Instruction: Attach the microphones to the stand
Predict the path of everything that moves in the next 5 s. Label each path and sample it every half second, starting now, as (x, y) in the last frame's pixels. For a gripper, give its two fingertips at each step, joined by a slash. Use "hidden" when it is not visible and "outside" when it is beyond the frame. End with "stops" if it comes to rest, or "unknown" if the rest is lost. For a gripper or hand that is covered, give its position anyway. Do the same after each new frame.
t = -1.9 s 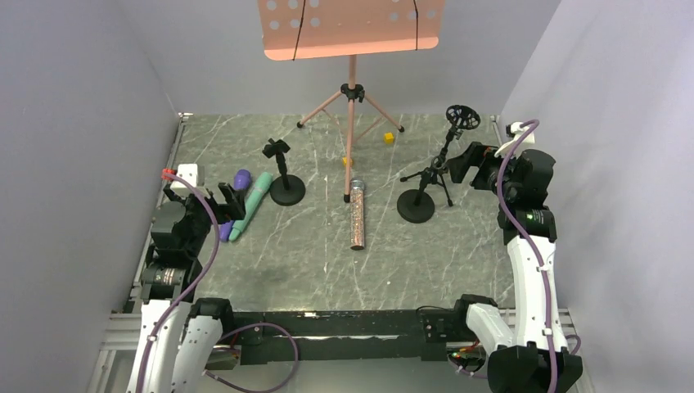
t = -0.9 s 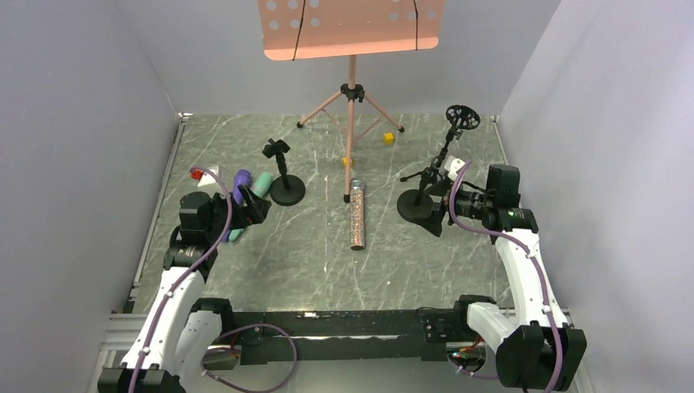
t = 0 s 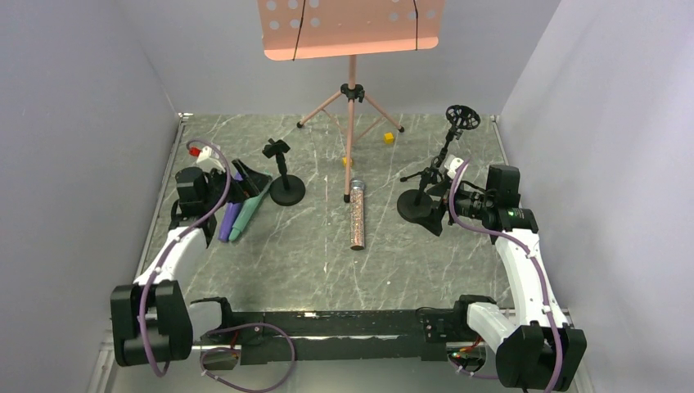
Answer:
black round-base stand with spring clip: (284, 176) (284, 176) (289, 181) (295, 188) (309, 214) (312, 220) stops
robot's left gripper: (250, 183)/(270, 177) (270, 169)/(289, 169) (280, 163)/(294, 164) (287, 158)/(292, 160) (316, 199)/(320, 203) (316, 206)/(328, 223) (280, 194)/(306, 215) (250, 188)/(281, 202) (253, 206)/(280, 222) (244, 205)/(273, 220) (240, 203)/(270, 217)
robot's right gripper: (412, 217)/(426, 192) (412, 217)/(427, 192) (413, 217)/(427, 192) (413, 217)/(428, 191) (413, 217)/(428, 192) (413, 216)/(428, 191) (413, 216)/(427, 192) (389, 225)/(396, 198) (345, 223)/(346, 195) (308, 222)/(312, 189) (299, 202)/(316, 180)

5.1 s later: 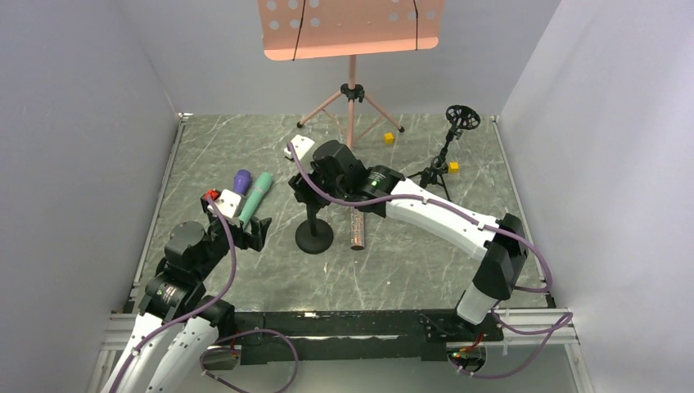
mint green microphone: (252, 205) (252, 205) (252, 205) (252, 205) (252, 205) (252, 205) (256, 205) (261, 205) (264, 178) (315, 152) (357, 139)
robot's left gripper: (240, 203)/(270, 217) (246, 204)/(275, 221) (253, 205)/(280, 224) (246, 201)/(275, 209) (245, 188)/(273, 195) (249, 200)/(267, 206) (254, 207)/(268, 211) (261, 205)/(269, 208) (258, 180)/(267, 182) (322, 157)/(327, 163) (365, 147)/(371, 154)
robot's right gripper: (301, 199)/(312, 184) (305, 204)/(307, 198) (316, 213)/(317, 192) (340, 213)/(338, 179) (377, 234)/(376, 203) (378, 235)/(375, 203) (378, 235)/(375, 202) (379, 234)/(377, 202) (383, 222)/(382, 189) (360, 200)/(354, 171) (357, 199)/(350, 177)

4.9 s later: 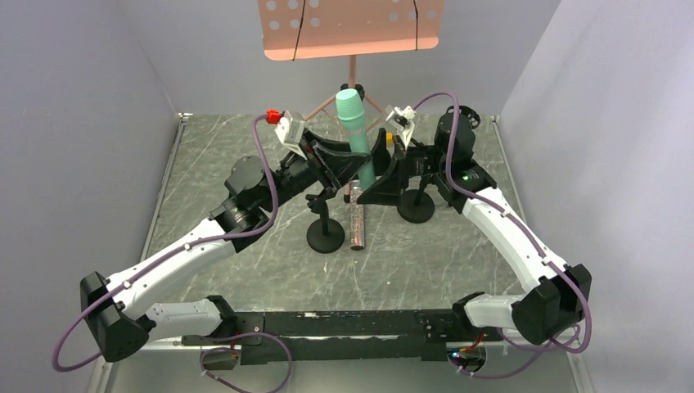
mint green microphone: (357, 139) (356, 139) (357, 143) (355, 155) (349, 172) (339, 176) (336, 176) (335, 175) (333, 176) (331, 181) (325, 189)
robot's left gripper: (364, 147)/(370, 154) (364, 145)/(370, 152) (360, 144)/(374, 160) (298, 171)/(320, 204) (292, 196)/(309, 226) (304, 188)/(318, 220) (312, 194)/(322, 217) (313, 195)/(322, 218) (315, 195)/(323, 216) (317, 201)/(321, 211) (317, 202)/(320, 212)
robot's right gripper: (357, 199)/(350, 176) (360, 189)/(355, 177) (361, 189)/(358, 181) (369, 187)/(369, 176) (367, 196)/(366, 184) (355, 197)/(354, 186) (353, 199)/(352, 189) (352, 200)/(350, 190) (351, 199)/(350, 189) (349, 205)/(347, 195) (343, 212)/(340, 202)

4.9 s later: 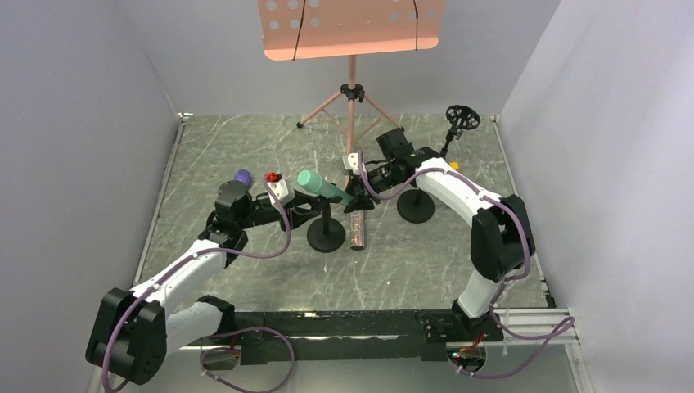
mint green microphone: (325, 189) (325, 188) (327, 188) (327, 188) (327, 188) (327, 188) (327, 188) (327, 188) (327, 188) (305, 166) (277, 132)
black round-base stand with spring clip: (325, 224) (326, 224) (326, 224) (326, 224) (326, 224) (326, 224) (326, 224) (326, 224) (326, 224) (307, 205) (282, 174)
robot's left gripper: (317, 202)/(320, 212) (314, 194)/(323, 221) (310, 189)/(321, 220) (307, 186)/(320, 216) (289, 187)/(307, 217) (299, 188)/(314, 217) (319, 181)/(331, 211) (330, 185)/(340, 208) (333, 186)/(339, 199) (316, 174)/(323, 185) (280, 132)/(290, 140)
robot's right gripper: (343, 211)/(340, 202) (340, 213)/(337, 203) (343, 224)/(338, 198) (355, 213)/(352, 182) (362, 225)/(355, 193) stops

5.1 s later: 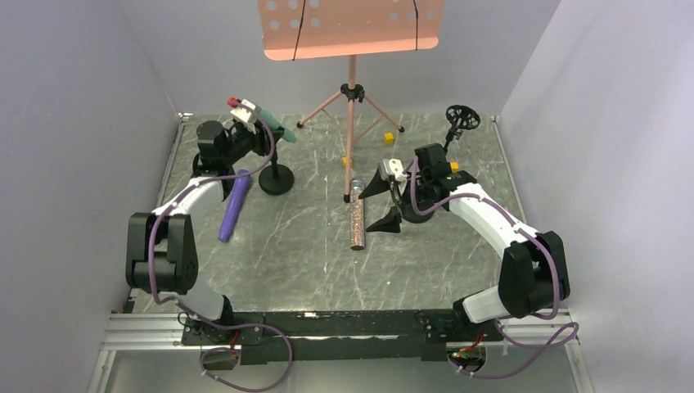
robot's left gripper: (273, 124)/(283, 131) (270, 114)/(280, 120) (257, 106)/(282, 120) (235, 133)/(266, 146) (226, 166)/(259, 177) (239, 191)/(268, 203) stops
robot's right gripper: (366, 229)/(359, 198) (366, 231)/(359, 201) (368, 230)/(361, 200) (372, 227)/(366, 195) (390, 222)/(387, 183) (431, 198)/(449, 171) (451, 191)/(457, 160) (442, 184)/(443, 160) (441, 175)/(441, 161) (442, 174)/(441, 169) (435, 185)/(435, 183)

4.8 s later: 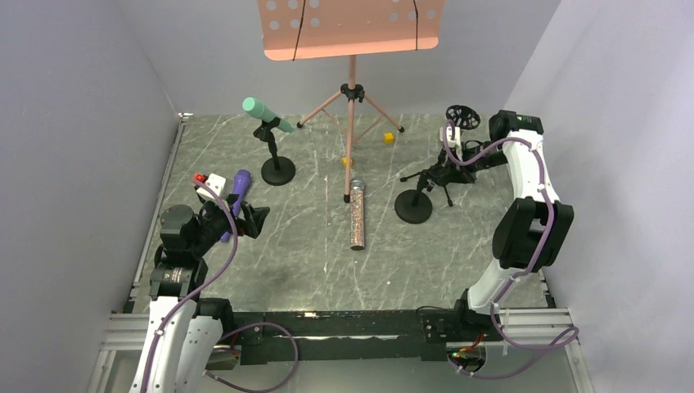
purple microphone: (235, 204) (235, 204) (235, 204) (235, 204) (235, 204) (235, 204) (235, 204) (234, 204) (226, 187) (228, 174) (302, 170)
black round-base stand with open cradle: (418, 199) (404, 217) (399, 216) (396, 228) stops
robot's left gripper: (239, 195)/(268, 207) (239, 196)/(268, 207) (239, 196)/(268, 207) (240, 196)/(269, 207) (240, 198)/(269, 208) (219, 205)/(248, 201) (218, 215)/(245, 211) (226, 225)/(238, 224) (222, 210)/(232, 209) (229, 203)/(239, 203) (298, 194)/(304, 201)
robot's right gripper: (438, 181)/(438, 179) (412, 200)/(411, 198) (405, 203)/(405, 202) (404, 221)/(403, 208) (419, 202)/(425, 177) (428, 197)/(439, 179) (429, 189)/(441, 171) (430, 189)/(443, 171) (432, 189)/(445, 171) (431, 195)/(442, 175) (416, 192)/(421, 163)

